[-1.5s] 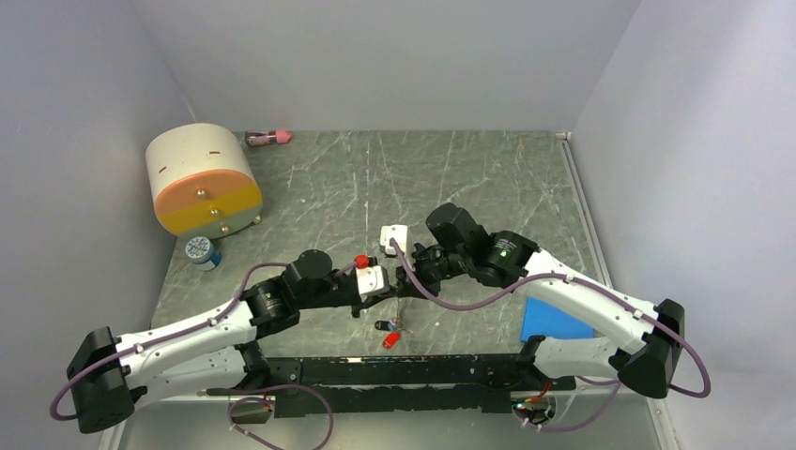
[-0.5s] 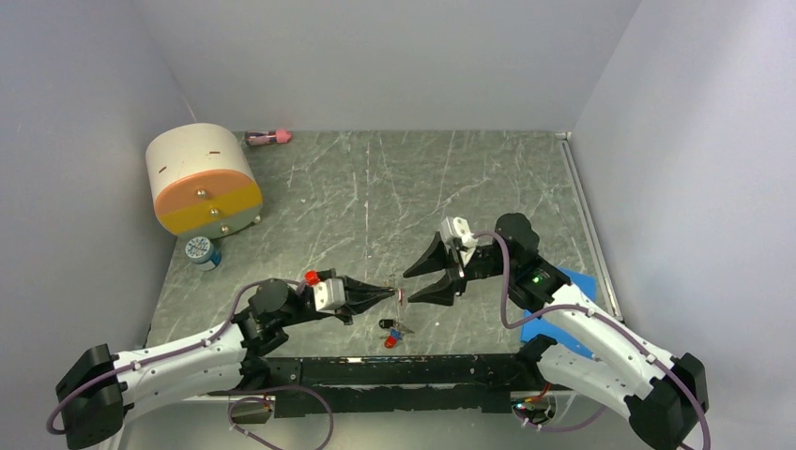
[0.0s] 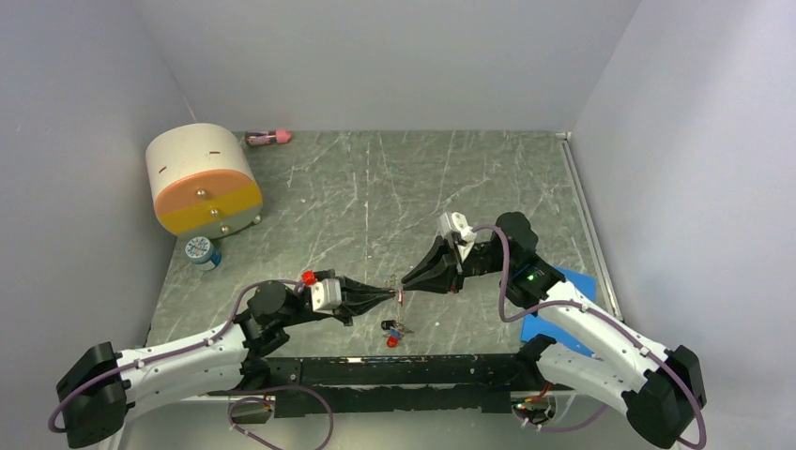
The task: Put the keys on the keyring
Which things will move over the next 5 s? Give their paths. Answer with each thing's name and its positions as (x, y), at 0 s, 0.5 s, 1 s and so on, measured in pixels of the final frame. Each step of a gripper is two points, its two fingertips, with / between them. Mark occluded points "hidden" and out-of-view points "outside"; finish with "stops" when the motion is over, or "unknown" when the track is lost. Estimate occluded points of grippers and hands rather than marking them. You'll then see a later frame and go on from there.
robot's right gripper: (403, 286)/(402, 281) (405, 292)/(402, 277) (400, 295)/(399, 290) (399, 292)/(399, 291) (397, 295)/(396, 288) (410, 299)/(411, 261) (411, 299)/(418, 257) (399, 306)/(399, 272) (391, 301)/(391, 287) (391, 297)/(391, 288) (391, 294)/(391, 293)

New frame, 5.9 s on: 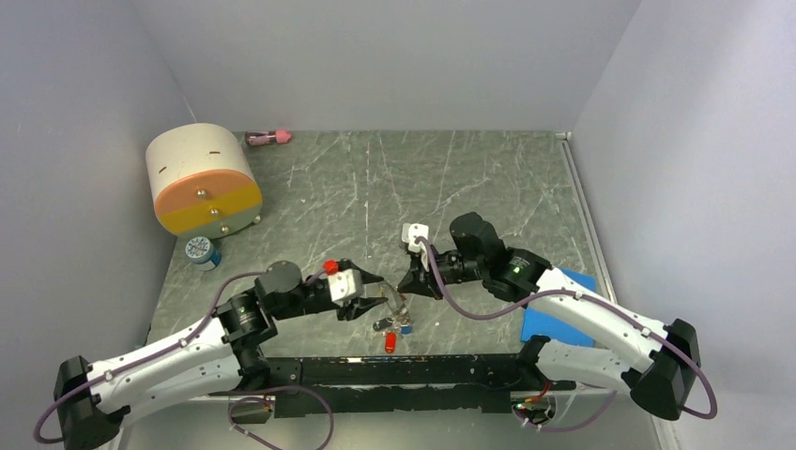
large metal keyring with tagged keys: (394, 306) (395, 307) (394, 307) (394, 307) (394, 307) (391, 304) (385, 298) (385, 299) (379, 300) stops
robot's left gripper: (384, 279)/(388, 297) (387, 285)/(390, 300) (392, 287)/(393, 294) (394, 291)/(394, 291) (394, 295)/(394, 295) (388, 286)/(388, 286) (383, 284)/(383, 284) stops
robot's right gripper: (398, 288)/(398, 287) (396, 288)/(396, 287) (394, 289)/(394, 289) (393, 292)/(394, 285) (394, 290)/(401, 256) (404, 284)/(415, 251) (401, 295)/(404, 260) (389, 297)/(387, 279) (385, 292)/(385, 291) (383, 290)/(383, 289) (390, 294)/(395, 267)

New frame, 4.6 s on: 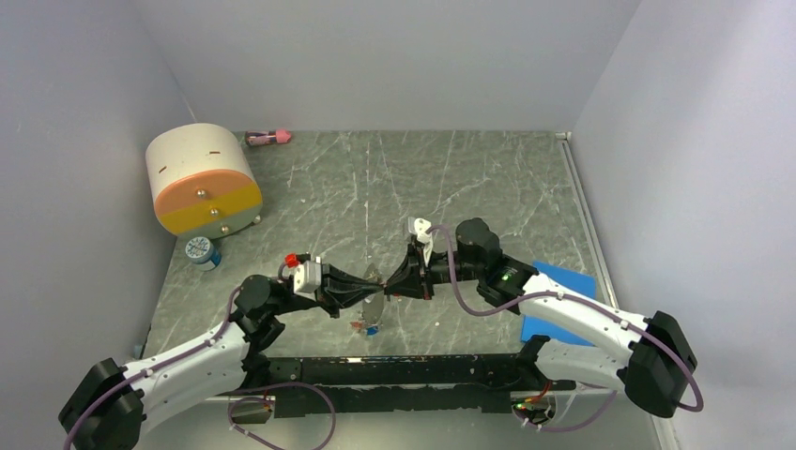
large metal keyring with tagged keys: (372, 300) (375, 300) (381, 298) (389, 293) (407, 282) (413, 277) (403, 281) (399, 284) stops
robot's left gripper: (382, 287)/(382, 287) (378, 287)/(378, 287) (377, 287)/(377, 287) (385, 281)/(385, 281) (412, 257)/(412, 257) (407, 264)/(407, 264) (394, 277)/(394, 277) (383, 281)/(385, 287) (370, 267)/(383, 294) (351, 248)/(370, 268) (300, 232)/(329, 241)
robot's right gripper: (382, 288)/(383, 286) (395, 293)/(403, 257) (402, 289)/(413, 252) (414, 275)/(428, 244) (430, 264)/(451, 236) (436, 258)/(461, 234) (433, 259)/(457, 236) (431, 258)/(455, 235) (428, 256)/(452, 232) (435, 251)/(458, 233) (473, 235)/(501, 232)

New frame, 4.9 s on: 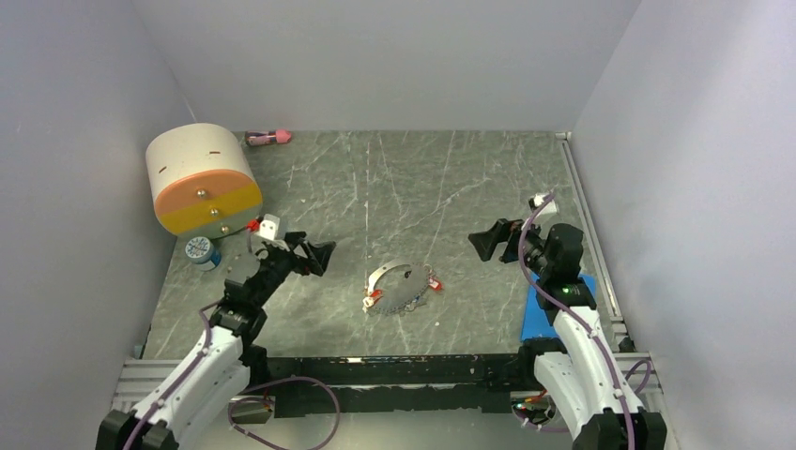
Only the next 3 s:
robot's left gripper: (306, 233)/(333, 242) (269, 234)/(303, 235) (248, 238)/(281, 234) (249, 232)/(280, 229) (250, 225)/(281, 222) stops
robot's right gripper: (470, 235)/(498, 230) (496, 234)/(530, 238) (509, 236)/(543, 242) (516, 225)/(550, 235) (513, 227)/(548, 236) (510, 211)/(544, 218) (509, 214)/(544, 220)

